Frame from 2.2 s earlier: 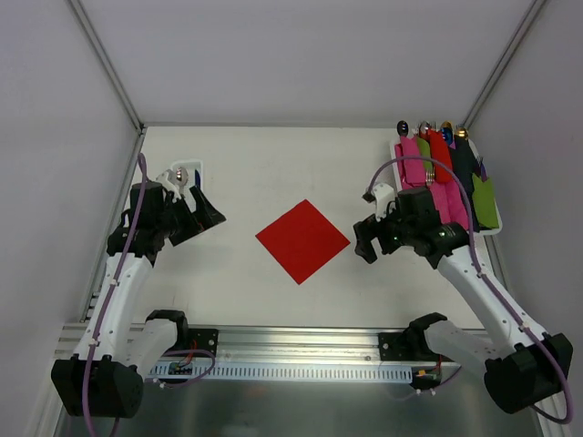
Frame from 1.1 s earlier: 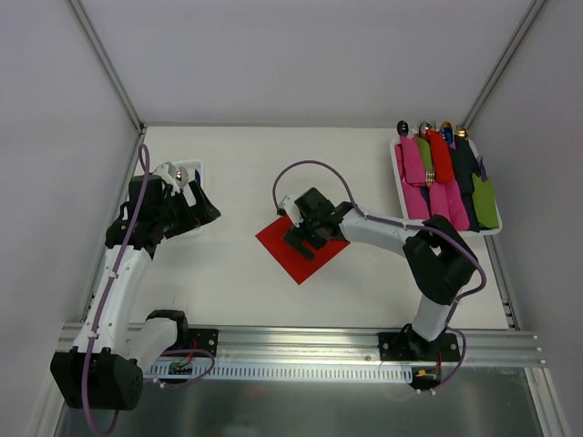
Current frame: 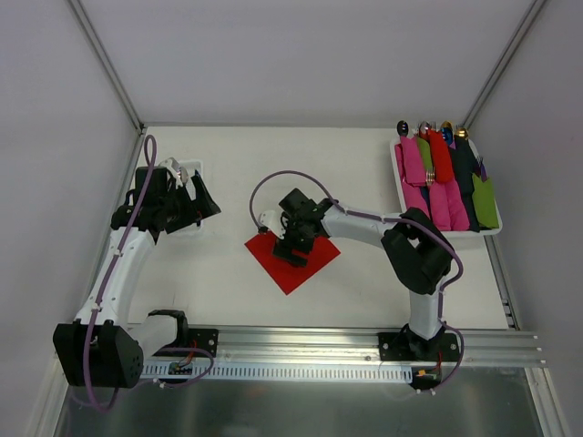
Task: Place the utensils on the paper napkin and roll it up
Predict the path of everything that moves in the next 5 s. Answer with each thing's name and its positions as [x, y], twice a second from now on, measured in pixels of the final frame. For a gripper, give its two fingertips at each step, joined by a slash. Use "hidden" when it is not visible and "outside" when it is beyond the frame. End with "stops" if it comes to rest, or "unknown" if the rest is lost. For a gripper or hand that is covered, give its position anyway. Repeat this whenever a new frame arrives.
blue knife: [198, 198] [198, 198] [198, 198] [198, 198] [197, 197] [191, 196] [193, 196] [219, 201] [246, 206] [280, 223] [297, 234]
robot's left gripper: [191, 221]/[219, 209] [183, 209]/[209, 195] [182, 186]/[190, 182] [187, 200]/[193, 197] [193, 203]/[200, 200] [188, 202]/[193, 201] [190, 201]/[193, 200] [186, 192]/[189, 191] [223, 188]/[227, 188] [282, 232]/[285, 232] [296, 238]/[299, 238]
robot's right gripper: [293, 265]/[298, 242] [287, 257]/[294, 233] [301, 229]/[314, 205] [322, 231]/[338, 212] [331, 225]/[347, 210] [331, 225]/[346, 213] [334, 229]/[350, 217] [334, 227]/[350, 216] [353, 222]/[371, 214] [367, 227]/[385, 222] [368, 226]/[386, 222]

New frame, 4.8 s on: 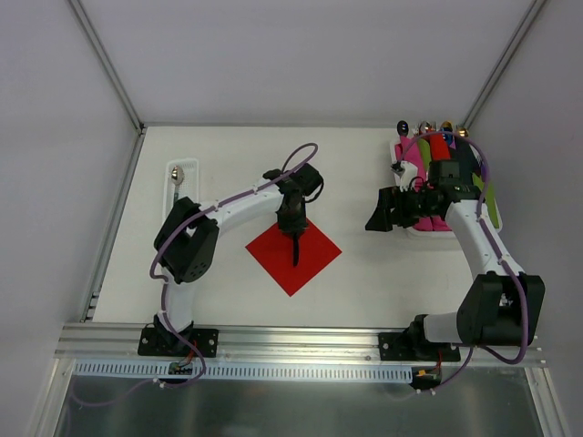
spoon with green handle: [176, 196] [176, 196] [176, 196] [176, 196] [176, 196] [176, 196] [176, 196] hidden [176, 196] [176, 196] [185, 188]
robot's left gripper: [294, 237]/[297, 237] [299, 238]/[302, 238] [300, 238]/[303, 238] [296, 242]/[299, 242] [296, 242]/[299, 242] [296, 245]/[300, 245] [294, 245]/[301, 245] [249, 184]/[263, 181] [168, 189]/[176, 186] [169, 184]/[178, 181] [177, 196]/[181, 195]

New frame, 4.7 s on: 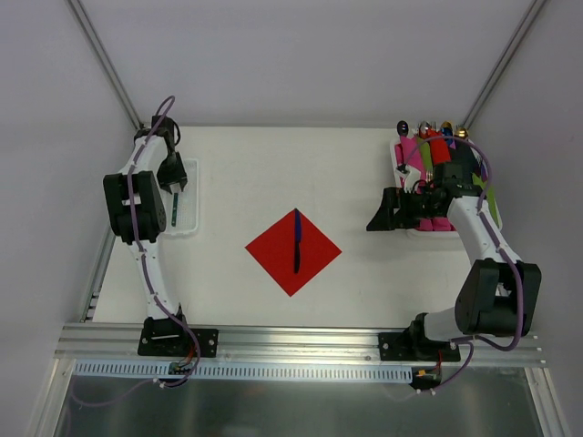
spoon with green handle: [176, 196] [190, 183] [205, 169] [256, 191] [287, 231] [290, 235] stops
robot's left gripper: [172, 192]/[181, 190] [180, 196]/[182, 195] [200, 172]/[203, 172] [271, 214]/[274, 214] [289, 230]/[291, 230] [289, 237]/[291, 237] [291, 235]/[294, 235] [290, 234]/[295, 234] [288, 234]/[296, 234] [293, 210]/[295, 210] [296, 223]/[297, 222]
robot's right gripper: [368, 228]/[385, 226] [367, 227]/[384, 226] [367, 226]/[384, 225] [370, 225]/[390, 225] [375, 224]/[398, 223] [374, 225]/[396, 223] [374, 226]/[396, 224] [374, 226]/[395, 224] [374, 226]/[395, 224] [367, 229]/[384, 227] [361, 232]/[371, 230]

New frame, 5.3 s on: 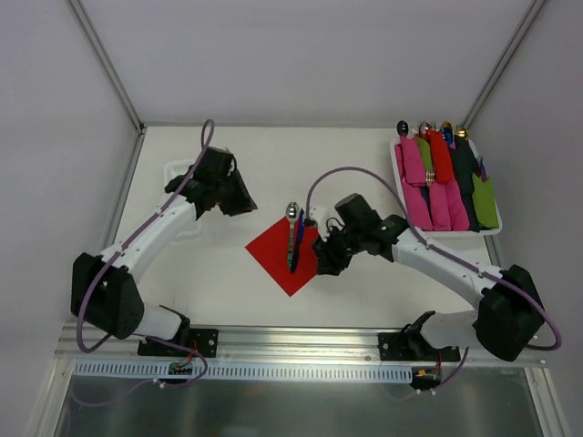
robot's left gripper: [253, 209]/[258, 208] [240, 221]/[250, 215] [235, 220]/[247, 213] [231, 220]/[243, 212] [226, 224]/[245, 212] [227, 232]/[246, 220] [248, 244]/[254, 241] [277, 258]/[277, 258] [283, 257]/[284, 257] [284, 262]/[285, 262] [284, 266]/[284, 265]
robot's right gripper: [318, 271]/[322, 263] [296, 296]/[298, 285] [286, 295]/[287, 284] [286, 292]/[286, 290] [288, 287]/[288, 287] [289, 270]/[289, 270] [292, 263]/[292, 263] [292, 261]/[292, 261] stops

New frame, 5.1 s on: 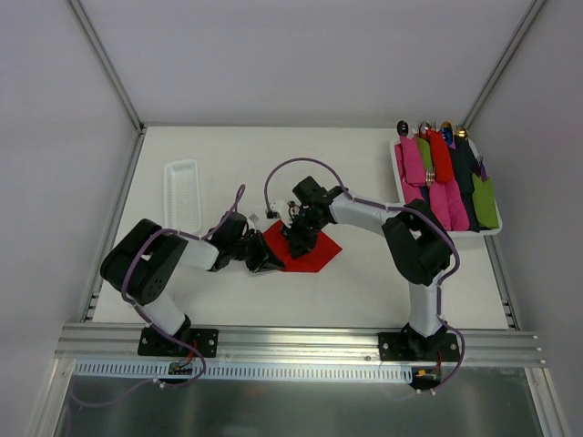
robot's left gripper: [284, 266]/[285, 265] [286, 265]/[286, 265] [286, 265]/[286, 265] [286, 265]/[286, 265] [284, 266]/[284, 265] [284, 266]/[284, 265] [284, 266]/[284, 265] [283, 266]/[284, 266] [272, 269]/[272, 268] [277, 253]/[280, 252] [284, 261]/[286, 260]
robot's right gripper: [293, 257]/[293, 256] [308, 233]/[310, 231] [305, 265]/[306, 265] [303, 267]/[304, 267] [310, 267]/[310, 267] [314, 264]/[315, 264] [304, 261]/[305, 261] stops

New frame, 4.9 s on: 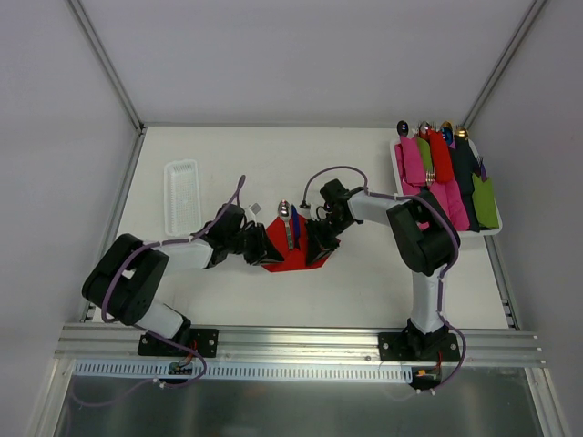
robot's left gripper: [282, 259]/[284, 259] [289, 258]/[291, 258] [298, 253]/[299, 252] stops
robot's right gripper: [307, 264]/[308, 264] [307, 264]/[308, 264] [307, 264]/[308, 264] [307, 264]/[308, 264] [309, 261]/[312, 261] [329, 239]/[342, 239] [317, 243]/[327, 246] [312, 243]/[319, 248] [310, 242]/[317, 250] [317, 243]/[320, 246] [307, 235]/[307, 235]

